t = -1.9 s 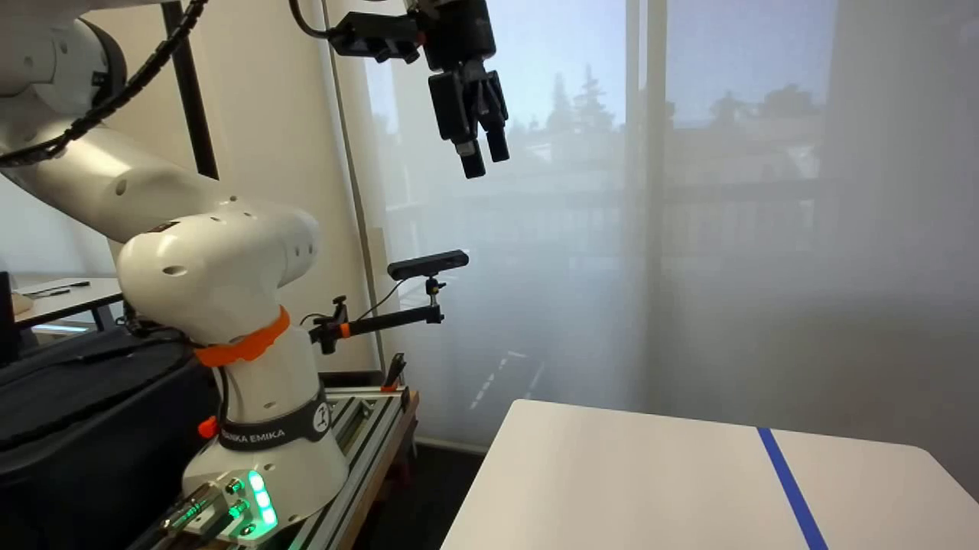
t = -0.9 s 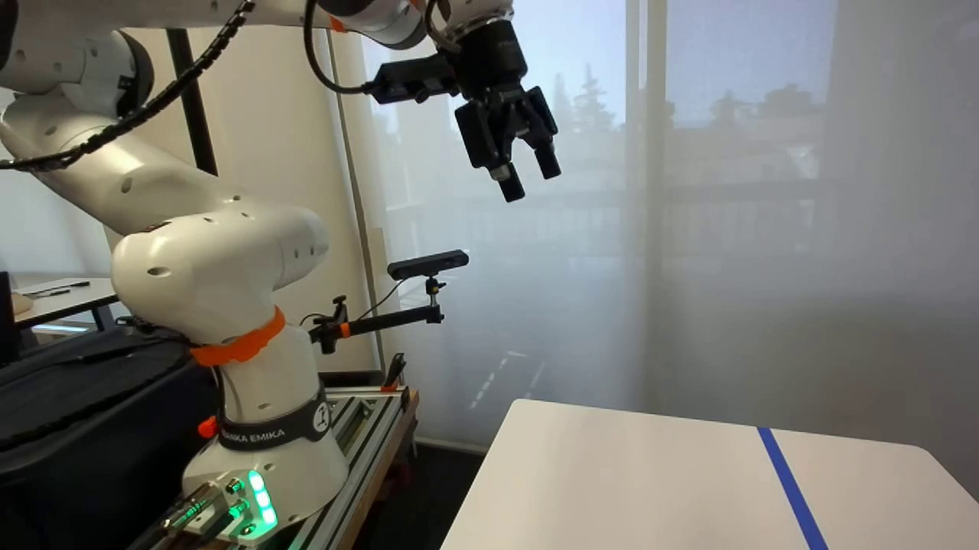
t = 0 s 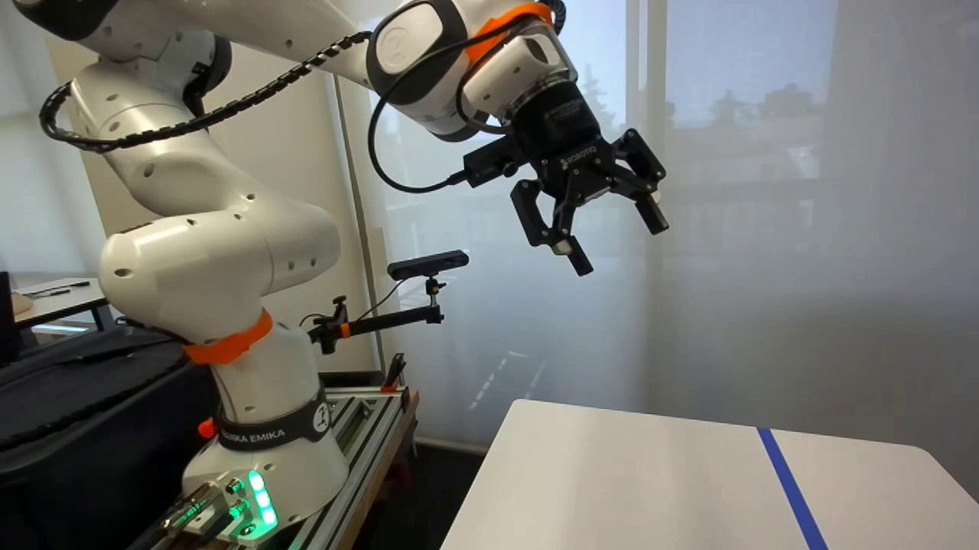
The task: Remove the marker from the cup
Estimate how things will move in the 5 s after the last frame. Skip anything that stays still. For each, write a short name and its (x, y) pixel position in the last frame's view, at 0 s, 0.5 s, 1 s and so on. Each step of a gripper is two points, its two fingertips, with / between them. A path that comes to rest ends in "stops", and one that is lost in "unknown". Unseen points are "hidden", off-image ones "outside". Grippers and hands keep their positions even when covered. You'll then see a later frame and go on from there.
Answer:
gripper: (590, 274)/(660, 235) (588, 356)/(685, 323) (577, 420)/(680, 400) (582, 425)/(681, 406) (595, 461)/(689, 448) (630, 510)/(728, 503) (643, 548)/(741, 546) outside outside outside outside

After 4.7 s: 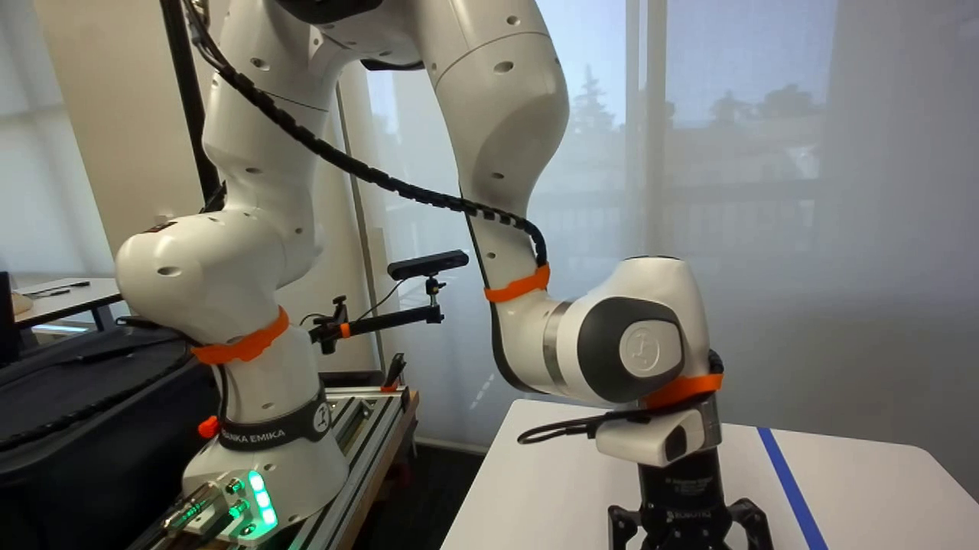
orange marker: hidden hidden hidden hidden hidden hidden (618, 471) (597, 470) (568, 480) (557, 514) (544, 526)
gripper: outside outside outside outside outside outside (654, 492)/(670, 487) (584, 468)/(596, 463) (570, 484)/(580, 479) (562, 524)/(572, 519) (566, 548)/(577, 542)

